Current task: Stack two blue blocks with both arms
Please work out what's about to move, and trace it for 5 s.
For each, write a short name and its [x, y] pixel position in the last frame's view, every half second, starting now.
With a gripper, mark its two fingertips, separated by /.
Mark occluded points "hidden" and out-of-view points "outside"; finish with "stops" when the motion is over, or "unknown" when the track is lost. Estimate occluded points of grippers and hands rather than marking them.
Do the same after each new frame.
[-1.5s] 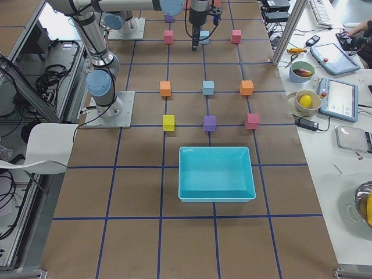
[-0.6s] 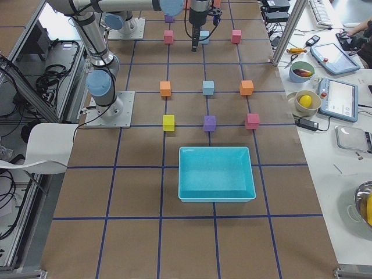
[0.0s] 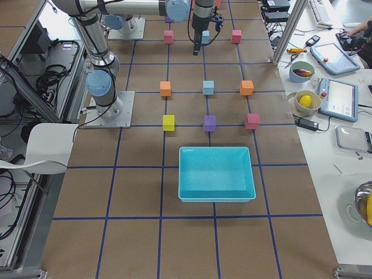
light blue block: [208, 88] [208, 88] [208, 88] [208, 88] [208, 88] [208, 88] [202, 79] [193, 68] [186, 59] stops
robot's right gripper: [196, 43]/[195, 54] [209, 58]/[209, 69] [214, 73]/[214, 84] [213, 77]/[212, 88] [211, 79]/[211, 91] [210, 84]/[210, 92] [211, 79]/[211, 86] [199, 61]/[198, 66] [188, 58]/[187, 63] stops

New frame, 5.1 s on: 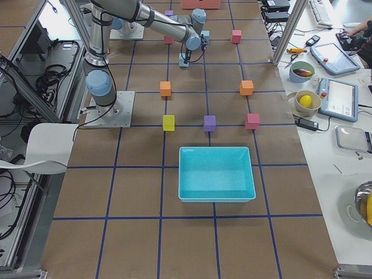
light blue block: [204, 37] [204, 37] [204, 37] hidden hidden hidden [204, 37] [202, 39] [197, 43] [191, 48] [186, 51]
robot's left gripper: outside/[201, 2] outside/[201, 2] outside/[203, 6] [207, 16]/[208, 24] [207, 27]/[208, 34] [206, 32]/[206, 39] [205, 35]/[206, 40] [204, 36]/[205, 40] [196, 45]/[196, 49] [189, 49]/[189, 54] [187, 50]/[187, 54]
robot's right gripper: [186, 58]/[185, 63] [187, 57]/[186, 65] [189, 55]/[187, 64] [195, 54]/[193, 64] [199, 50]/[198, 62] [195, 44]/[195, 56] [190, 39]/[191, 50] [192, 43]/[193, 54] [192, 43]/[192, 54] [190, 40]/[190, 52] [190, 40]/[190, 52]

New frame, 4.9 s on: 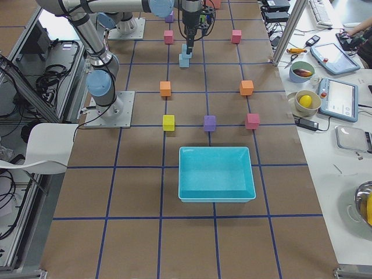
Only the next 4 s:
robot's left gripper: [188, 49]/[188, 54] [186, 51]/[186, 55] [186, 50]/[186, 55] [186, 51]/[186, 55] [186, 49]/[186, 57] [190, 39]/[191, 47] [196, 0]/[197, 7] outside outside

